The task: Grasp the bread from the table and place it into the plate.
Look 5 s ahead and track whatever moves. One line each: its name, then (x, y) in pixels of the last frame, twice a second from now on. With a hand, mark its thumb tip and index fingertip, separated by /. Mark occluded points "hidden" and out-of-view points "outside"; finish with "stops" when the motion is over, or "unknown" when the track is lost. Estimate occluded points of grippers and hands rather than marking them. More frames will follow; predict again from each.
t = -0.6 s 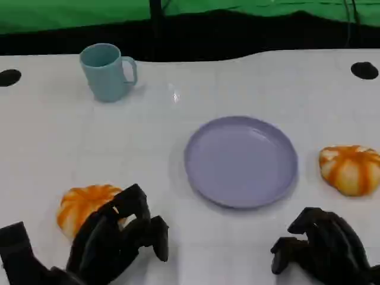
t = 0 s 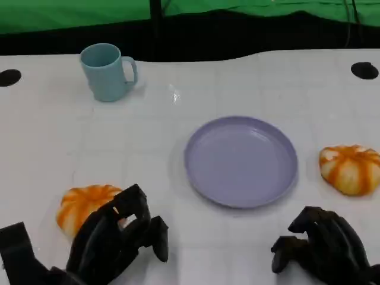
orange striped bread bun: (92, 213) (92, 213) (92, 213) (92, 213) (92, 213) (92, 213) (92, 213) (93, 211) (97, 205) (100, 194) (104, 183)
left black robot hand: (163, 260)/(146, 229) (152, 242)/(150, 206) (141, 223)/(154, 184) (128, 222)/(148, 176) (113, 231)/(134, 178) (98, 240)/(121, 180) (93, 237)/(112, 185) (95, 234)/(112, 191) (101, 226)/(114, 185) (110, 214)/(118, 176) (120, 203)/(122, 166)

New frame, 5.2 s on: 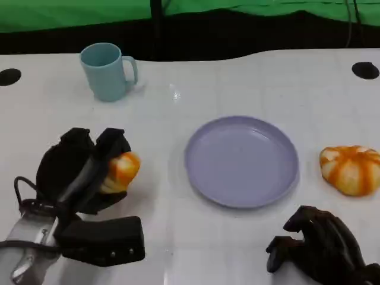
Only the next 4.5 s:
orange striped bread bun: (109, 174) (140, 144) (181, 133) (204, 140) (227, 147) (242, 154) (246, 162) (250, 169) (251, 172) (251, 172)
left black robot hand: (125, 194)/(126, 155) (157, 166)/(159, 125) (195, 156)/(201, 116) (208, 161)/(224, 122) (221, 167)/(247, 127) (225, 171)/(255, 129) (216, 173)/(243, 127) (206, 174)/(231, 125) (190, 189)/(206, 156) (176, 217)/(175, 201)

